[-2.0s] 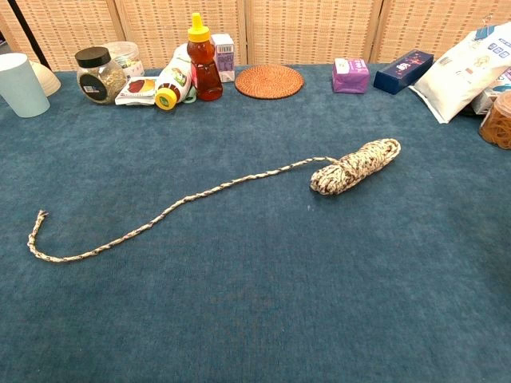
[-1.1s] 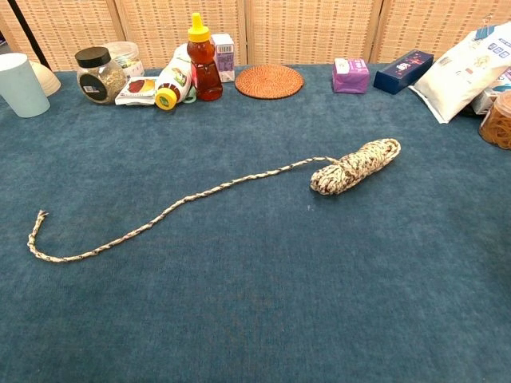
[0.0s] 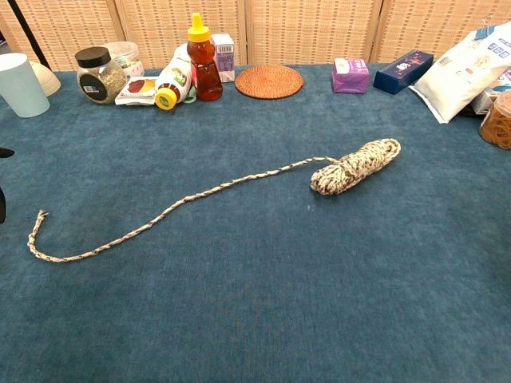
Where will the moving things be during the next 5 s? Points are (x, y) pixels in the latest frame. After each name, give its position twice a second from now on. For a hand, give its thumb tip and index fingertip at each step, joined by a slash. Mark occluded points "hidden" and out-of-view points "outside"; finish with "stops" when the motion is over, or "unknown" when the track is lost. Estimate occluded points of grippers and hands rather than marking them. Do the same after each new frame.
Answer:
left robot hand: (0, 239)/(2, 222) (12, 251)/(22, 233) (25, 250)/(37, 231) (32, 255)/(43, 238) (36, 258)/(47, 241) (40, 258)/(47, 245) (41, 255)/(44, 248) (40, 249)/(42, 244) (35, 238)/(38, 232) (25, 209)/(28, 203) (8, 146)/(11, 140)
right robot hand: outside outside outside outside outside outside outside outside outside (509, 195)/(479, 104) (406, 212)/(356, 125)

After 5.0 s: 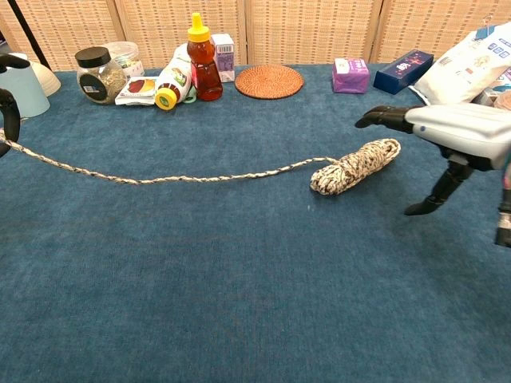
coiled speckled rope: (348, 169) (348, 169) (348, 169) (338, 162) (296, 135) (267, 96) (266, 109) (261, 129) (256, 151) (248, 168) (247, 173)
left robot hand: (8, 146)/(11, 140) (4, 121)/(7, 117) (2, 121)/(5, 116) (4, 120)/(7, 115) (21, 120)/(24, 114) (42, 129)/(46, 124) (69, 119)/(73, 113) outside outside outside outside
right robot hand: (406, 212)/(356, 125) (373, 188)/(331, 120) (364, 184)/(339, 147) (343, 174)/(335, 151) (301, 148)/(296, 122) (268, 108)/(274, 79) (265, 118)/(274, 95) (260, 139)/(269, 117) (259, 163)/(263, 140) (249, 181)/(252, 156) (247, 187)/(249, 161)

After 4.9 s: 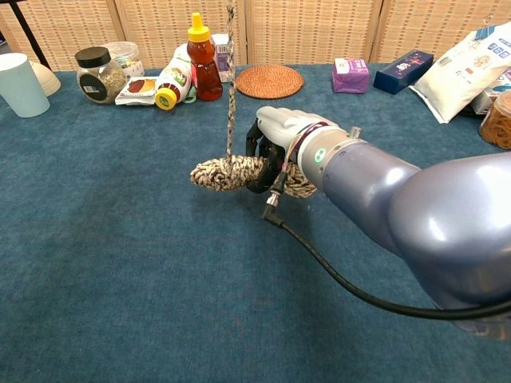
coiled speckled rope: (248, 172) (243, 176) (214, 176) (198, 118) (225, 72) (261, 68) (300, 81) (311, 93) (322, 93) (325, 93) (316, 92)
left robot hand: outside outside outside (145, 18)/(148, 10) (145, 73)/(147, 67) (138, 105)/(141, 99) (134, 91)/(137, 84) (131, 81)/(135, 74) (123, 65)/(127, 57) (119, 60)/(124, 52) (123, 92)/(135, 65)
right robot hand: (248, 187)/(250, 160) (243, 190)/(244, 161) (216, 191)/(216, 156) (195, 133)/(206, 97) (217, 80)/(232, 51) (254, 72)/(269, 51) (295, 88)/(311, 68) (303, 99)/(321, 79) (314, 100)/(332, 79) (317, 101)/(336, 80) (309, 100)/(327, 79)

